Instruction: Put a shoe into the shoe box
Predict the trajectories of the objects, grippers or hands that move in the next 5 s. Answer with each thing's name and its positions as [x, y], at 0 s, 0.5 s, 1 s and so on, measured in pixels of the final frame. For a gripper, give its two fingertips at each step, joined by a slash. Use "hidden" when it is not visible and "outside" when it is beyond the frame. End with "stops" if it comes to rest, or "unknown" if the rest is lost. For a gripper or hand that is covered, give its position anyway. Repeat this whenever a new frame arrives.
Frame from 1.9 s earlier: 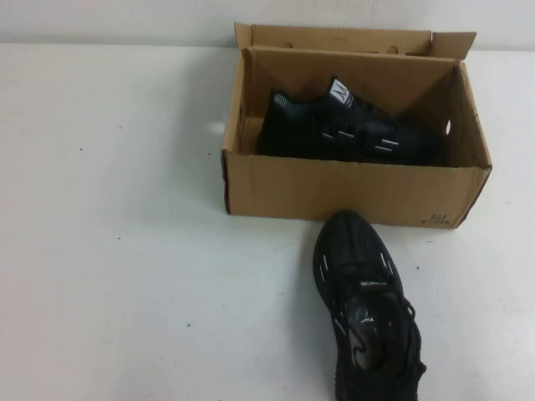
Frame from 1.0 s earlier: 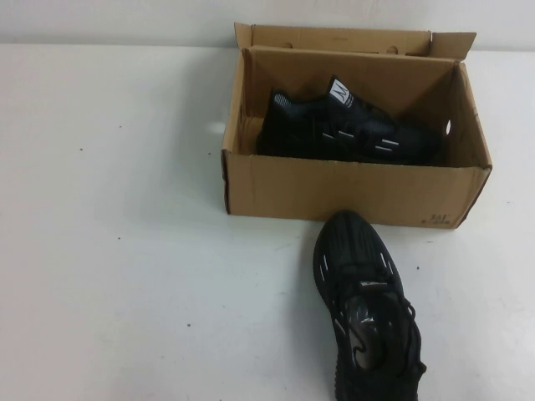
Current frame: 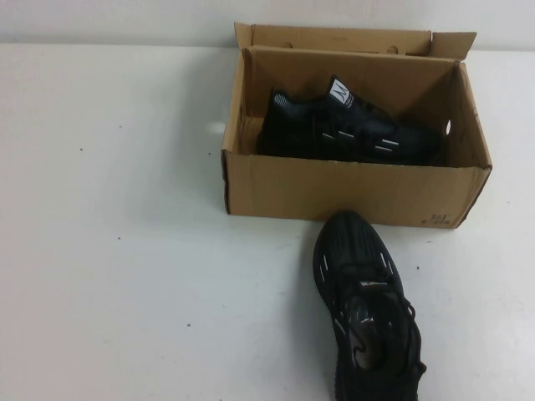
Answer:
black sneaker: [369, 311] [369, 311] [369, 311] [369, 311] [369, 311] [369, 311] [369, 309] [376, 311] [392, 319] [401, 323] [399, 319]
robot's left gripper: outside outside outside outside outside outside outside [55, 346]/[55, 346] [172, 327]/[172, 327] [210, 260]/[217, 246] [272, 249]/[291, 211]
robot's right gripper: outside outside outside outside [399, 265]/[407, 249] [363, 304]/[372, 269] [361, 287]/[361, 285] [379, 242]/[379, 241] [385, 267]/[385, 266] [372, 270]/[372, 269] [368, 271]/[367, 269]

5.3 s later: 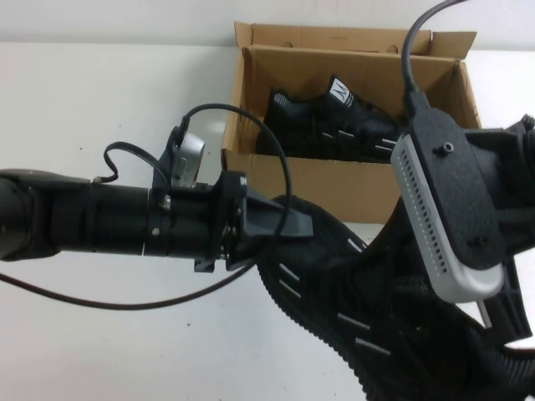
black sneaker: [399, 317] [399, 315] [390, 309] [373, 305] [344, 245] [336, 232] [336, 235] [336, 234] [338, 229] [356, 203] [398, 147]
robot's left gripper: [306, 238]/[313, 228] [309, 239]/[313, 233] [312, 228]/[316, 222] [293, 222]/[299, 217] [246, 156]/[253, 151] [242, 156]/[249, 150] [244, 156]/[251, 151] [244, 157]/[251, 152] [246, 157]/[253, 151] [250, 167]/[287, 150] [204, 138]/[229, 116]
robot's right gripper: [366, 270]/[366, 269] [358, 262]/[358, 258] [332, 220]/[363, 157] [343, 144]/[406, 139] [388, 162]/[435, 210] [380, 142]/[395, 214] [352, 143]/[361, 215] [320, 146]/[330, 206] [313, 185]/[313, 186] [316, 183]/[317, 184] [373, 147]/[374, 146]

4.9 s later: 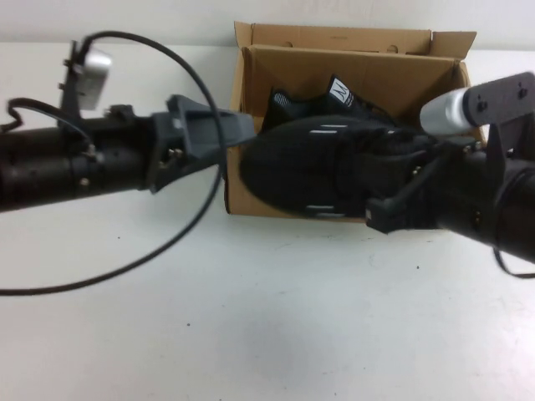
black sneaker: [376, 174] [459, 73] [499, 55] [439, 82] [428, 86] [420, 88] [407, 95] [382, 114] [356, 132] [345, 140] [343, 143]
cardboard shoe box: [355, 129] [355, 129] [355, 129] [355, 129] [355, 129] [355, 129] [353, 130] [347, 130] [341, 131] stops
robot's left gripper: [222, 147]/[251, 127] [205, 162]/[207, 160] [205, 182]/[205, 182] [205, 201]/[205, 201] [206, 208]/[206, 208] [207, 212]/[207, 212] [186, 212]/[186, 212] [76, 156]/[77, 156] [72, 165]/[72, 165] [75, 171]/[75, 171] [75, 173]/[76, 173]
robot's right gripper: [357, 159]/[358, 158] [430, 66]/[432, 65] [473, 42]/[474, 41] [415, 56]/[416, 55] [370, 48]/[371, 47] [347, 131]/[348, 129] [370, 61]/[371, 61] [340, 81]/[341, 81] [326, 126]/[326, 127] [317, 138]/[333, 145] [331, 81]/[353, 85]

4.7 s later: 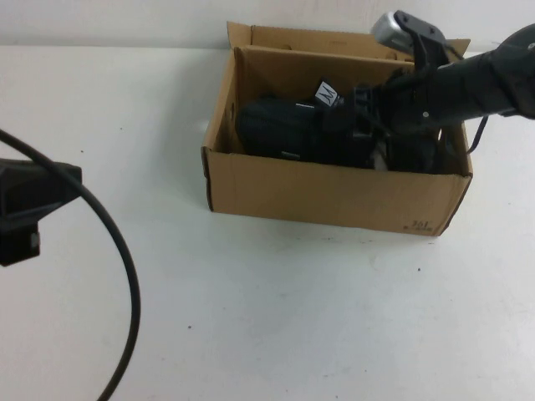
black sneaker: [344, 140] [343, 145] [342, 147] [341, 149] [341, 151] [341, 155] [341, 160] stops
robot's left gripper: [75, 173]/[76, 173] [75, 173]/[76, 173] [77, 176]/[77, 176] [77, 175]/[77, 176] [77, 176]/[77, 176] [77, 176]/[77, 176] [49, 207]/[49, 208] outside outside outside outside
robot's right gripper: [325, 120]/[345, 126] [327, 90]/[347, 94] [307, 73]/[318, 75] [253, 146]/[253, 146] [252, 97]/[252, 97] [255, 155]/[255, 155] [277, 14]/[277, 14] outside outside outside outside

